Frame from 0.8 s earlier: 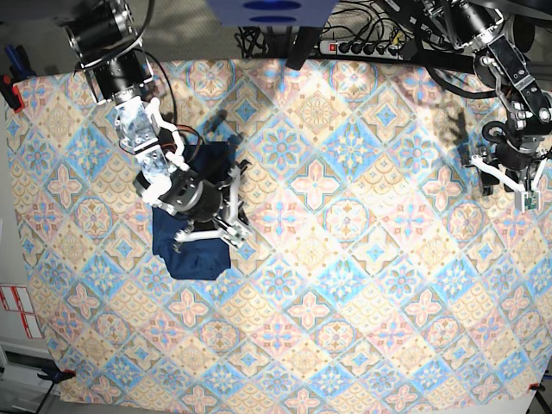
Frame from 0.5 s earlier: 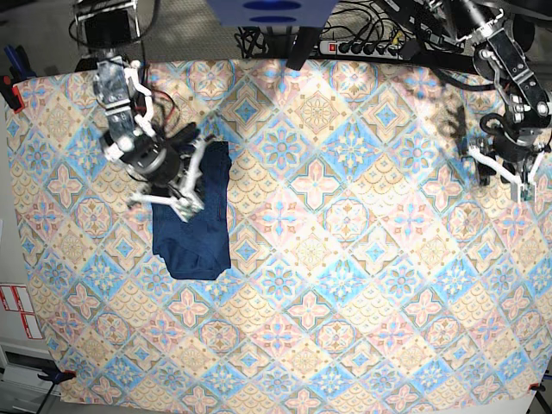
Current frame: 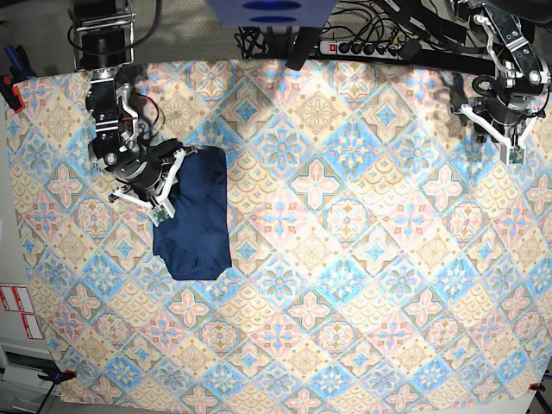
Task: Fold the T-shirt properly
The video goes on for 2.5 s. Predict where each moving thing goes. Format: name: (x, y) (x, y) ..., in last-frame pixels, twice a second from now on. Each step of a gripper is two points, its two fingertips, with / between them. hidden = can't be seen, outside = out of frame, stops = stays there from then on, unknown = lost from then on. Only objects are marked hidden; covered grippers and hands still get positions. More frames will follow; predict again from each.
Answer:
robot's left gripper: (487, 134)/(474, 134) (480, 124)/(468, 123) (477, 113)/(465, 113) (463, 72)/(451, 72) (470, 43)/(462, 43) (414, 8)/(413, 8)
robot's right gripper: (172, 182)/(170, 184) (173, 172)/(170, 173) (190, 154)/(187, 156) (136, 115)/(133, 117) (109, 38)/(109, 38) outside

